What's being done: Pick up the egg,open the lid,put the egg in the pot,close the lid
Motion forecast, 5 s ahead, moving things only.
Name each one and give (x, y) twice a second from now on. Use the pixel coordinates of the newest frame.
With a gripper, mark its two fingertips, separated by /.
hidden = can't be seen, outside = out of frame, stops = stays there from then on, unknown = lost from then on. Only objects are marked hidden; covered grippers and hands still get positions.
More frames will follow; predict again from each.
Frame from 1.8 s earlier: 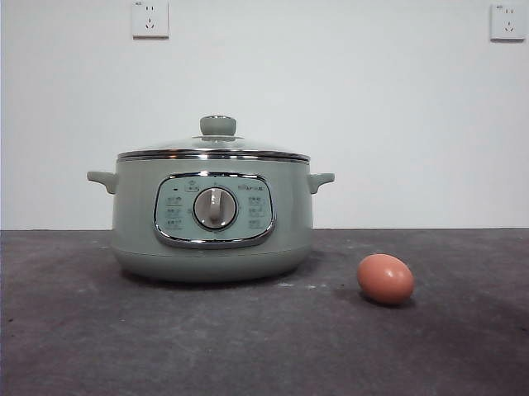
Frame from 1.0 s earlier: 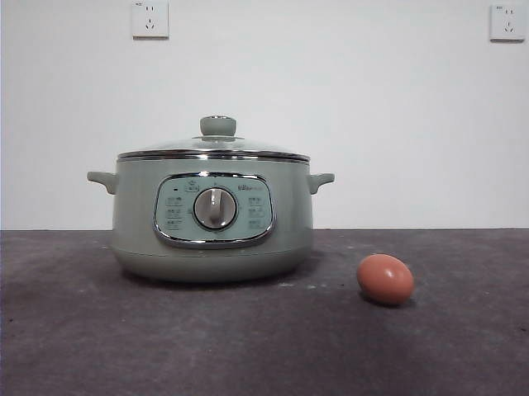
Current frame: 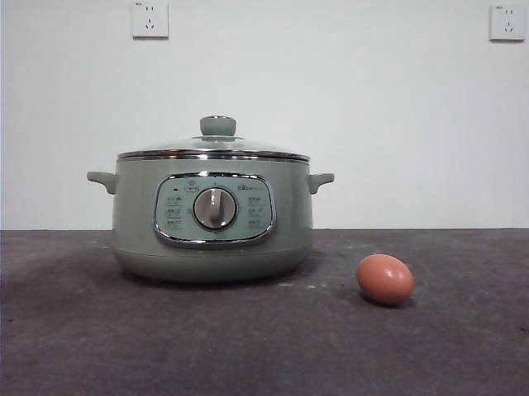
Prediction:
glass pot lid with green knob: (214, 145) (214, 145) (214, 145) (214, 145) (214, 145) (214, 145) (209, 141) (162, 48) hidden hidden hidden
left gripper: outside outside (57, 7)/(112, 0) (178, 66)/(227, 43) (195, 123)/(244, 115) (204, 136)/(241, 132) (199, 130)/(233, 127) outside outside outside outside
right gripper: outside outside outside outside outside outside outside outside outside (355, 237)/(429, 248) (356, 284)/(412, 280)

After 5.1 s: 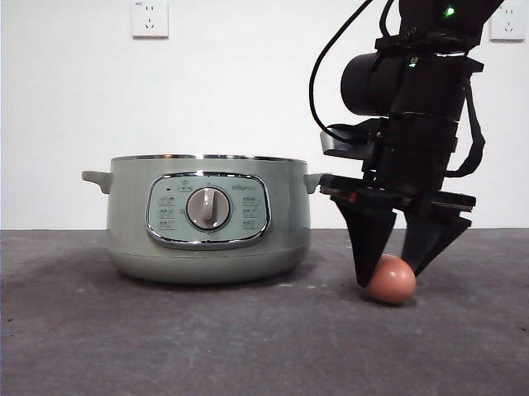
brown egg: (389, 279) (397, 220) (337, 34) (238, 129) hidden hidden hidden hidden hidden hidden hidden
glass pot lid with green knob: hidden hidden hidden hidden hidden hidden hidden hidden (95, 0) (129, 6) (185, 58)
right gripper: (363, 286)/(409, 279) (370, 224)/(415, 216) (315, 33)/(357, 39) (220, 129)/(254, 132) (204, 185)/(241, 188) (187, 200)/(243, 209) (199, 65)/(256, 81) outside outside outside outside

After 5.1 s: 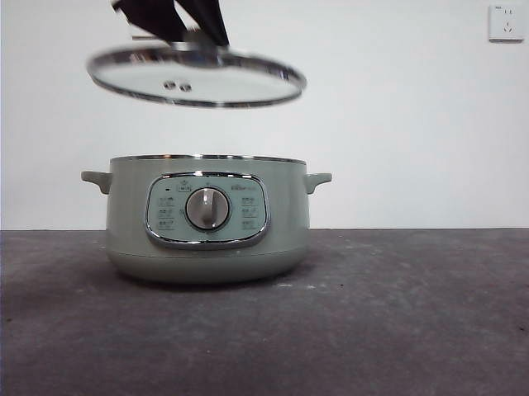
glass pot lid with green knob: (197, 74) (209, 120) (207, 137) (201, 140) (202, 140) (205, 140) (209, 144) stops
left gripper: (187, 49)/(227, 46) (201, 99)/(236, 98) (199, 118)/(234, 118) (194, 125)/(228, 125) (195, 124)/(230, 124) (198, 126)/(232, 125) (200, 133)/(235, 131) (200, 134)/(235, 132) (197, 134)/(237, 131) (194, 125)/(230, 117) (174, 58)/(209, 42)

